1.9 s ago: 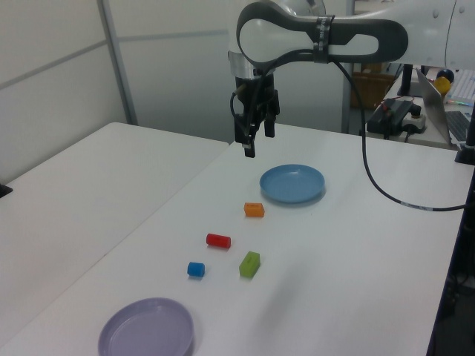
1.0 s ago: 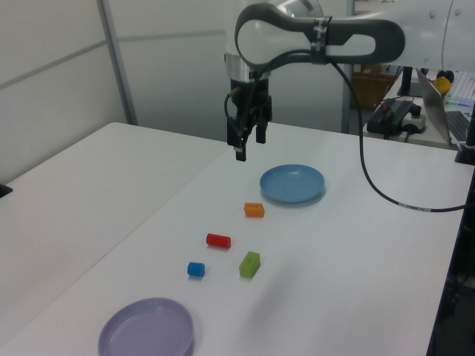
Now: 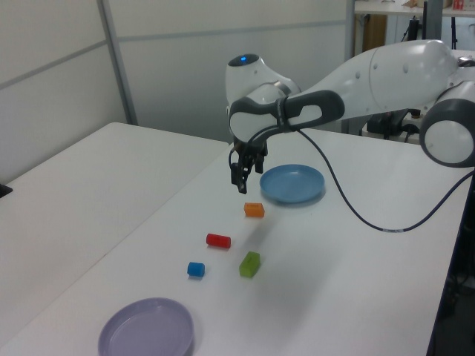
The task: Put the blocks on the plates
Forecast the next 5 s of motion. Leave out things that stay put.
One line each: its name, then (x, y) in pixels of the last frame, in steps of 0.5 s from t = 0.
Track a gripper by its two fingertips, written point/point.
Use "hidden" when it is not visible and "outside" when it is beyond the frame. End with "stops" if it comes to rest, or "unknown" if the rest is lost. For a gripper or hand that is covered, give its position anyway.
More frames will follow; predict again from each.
orange block: (254, 210) (254, 210) (254, 210) (255, 210) (257, 208) (274, 184) (292, 175) (297, 185) stops
gripper: (259, 173)/(244, 191) (255, 192)/(241, 211) (259, 194)/(245, 213) (256, 203)/(248, 214) (255, 205)/(251, 212) (260, 176)/(255, 183) (296, 173)/(290, 178) (299, 174)/(291, 181) (288, 168)/(273, 183) (272, 208)/(248, 224) (271, 233)/(241, 247)

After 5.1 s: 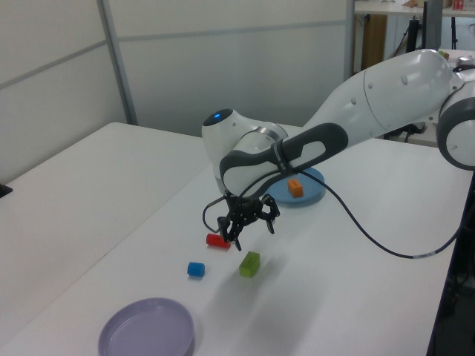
green block: (249, 265) (249, 265) (249, 265) (249, 264) (250, 250) (262, 199) (281, 174) (275, 185) stops
gripper: (271, 233)/(241, 248) (261, 229)/(245, 254) (261, 239)/(250, 266) (257, 252)/(247, 278) (254, 256)/(246, 275) (270, 192)/(257, 204) (289, 174)/(275, 182) (288, 173)/(268, 185) (250, 199)/(231, 213) (229, 231)/(210, 247) (229, 238)/(217, 249)

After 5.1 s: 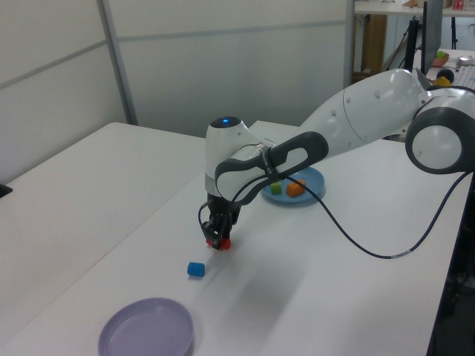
red cylinder: (218, 242) (208, 237) (166, 273) (149, 306) (152, 317) (154, 314) stops
short blue cylinder: (196, 269) (196, 269) (196, 269) (196, 269) hidden (196, 269) (196, 269) (197, 268) (178, 269) (160, 308) (171, 331)
gripper: (226, 240)/(217, 248) (215, 236)/(208, 242) (175, 270)/(167, 278) (155, 302)/(148, 312) (165, 298)/(150, 320) (194, 248)/(173, 274) (210, 255)/(192, 278) (204, 263)/(194, 276) (182, 258)/(174, 267) (159, 305)/(152, 317) (175, 306)/(165, 326)

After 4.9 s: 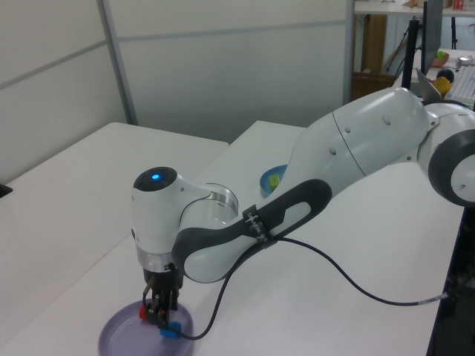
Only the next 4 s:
gripper: (171, 310)/(163, 327) (190, 265)/(171, 296) (242, 183)/(219, 207) (274, 157)/(249, 176) (281, 155)/(254, 169) (280, 156)/(254, 170) (280, 156)/(254, 171) (280, 158)/(254, 174) (280, 160)/(254, 176)

